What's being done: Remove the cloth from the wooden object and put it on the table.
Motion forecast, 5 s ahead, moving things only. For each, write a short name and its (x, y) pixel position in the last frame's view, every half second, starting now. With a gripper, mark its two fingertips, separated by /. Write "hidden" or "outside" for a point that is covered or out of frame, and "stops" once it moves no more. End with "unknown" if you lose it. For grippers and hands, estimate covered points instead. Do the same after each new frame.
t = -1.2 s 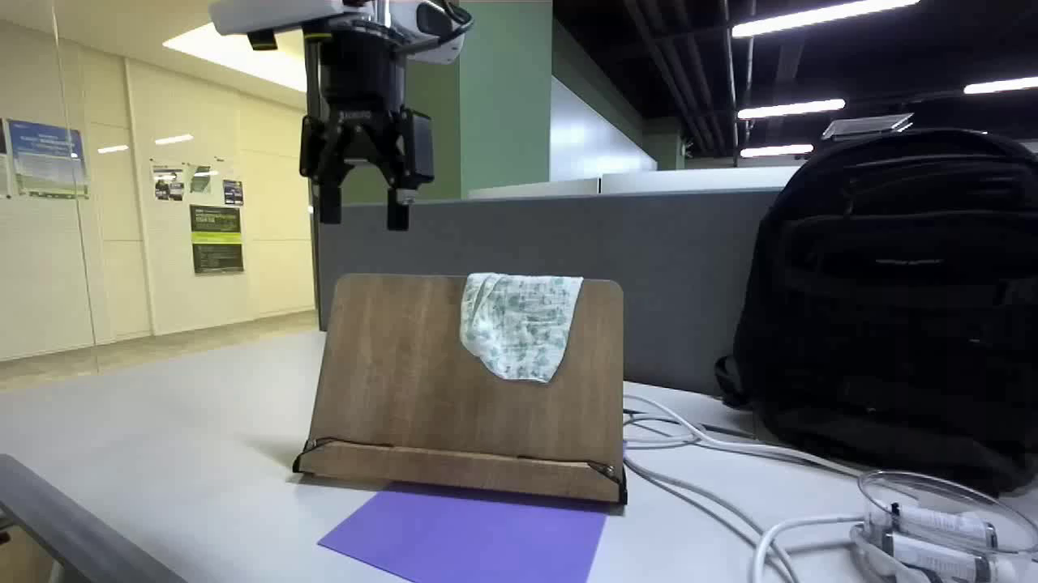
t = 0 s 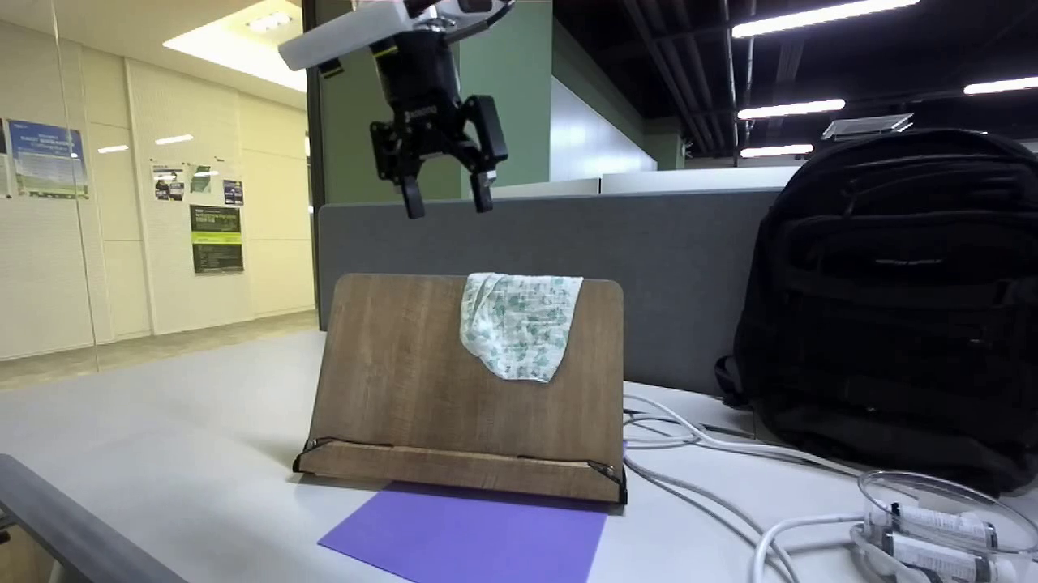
white cloth with green floral print: (519, 324) (519, 324) (519, 324) (519, 324) (521, 324) (521, 325) (544, 319) (588, 298) (613, 336) (620, 444) (596, 477)
gripper: (484, 210)/(420, 217) (536, 238)/(472, 247) (520, 282)/(455, 284) (513, 295)/(463, 296) (498, 302)/(482, 303) (489, 306)/(488, 306) (508, 289)/(507, 289) (586, 221)/(584, 222) (620, 200)/(619, 201) (607, 283)/(606, 282) (592, 314)/(591, 313)

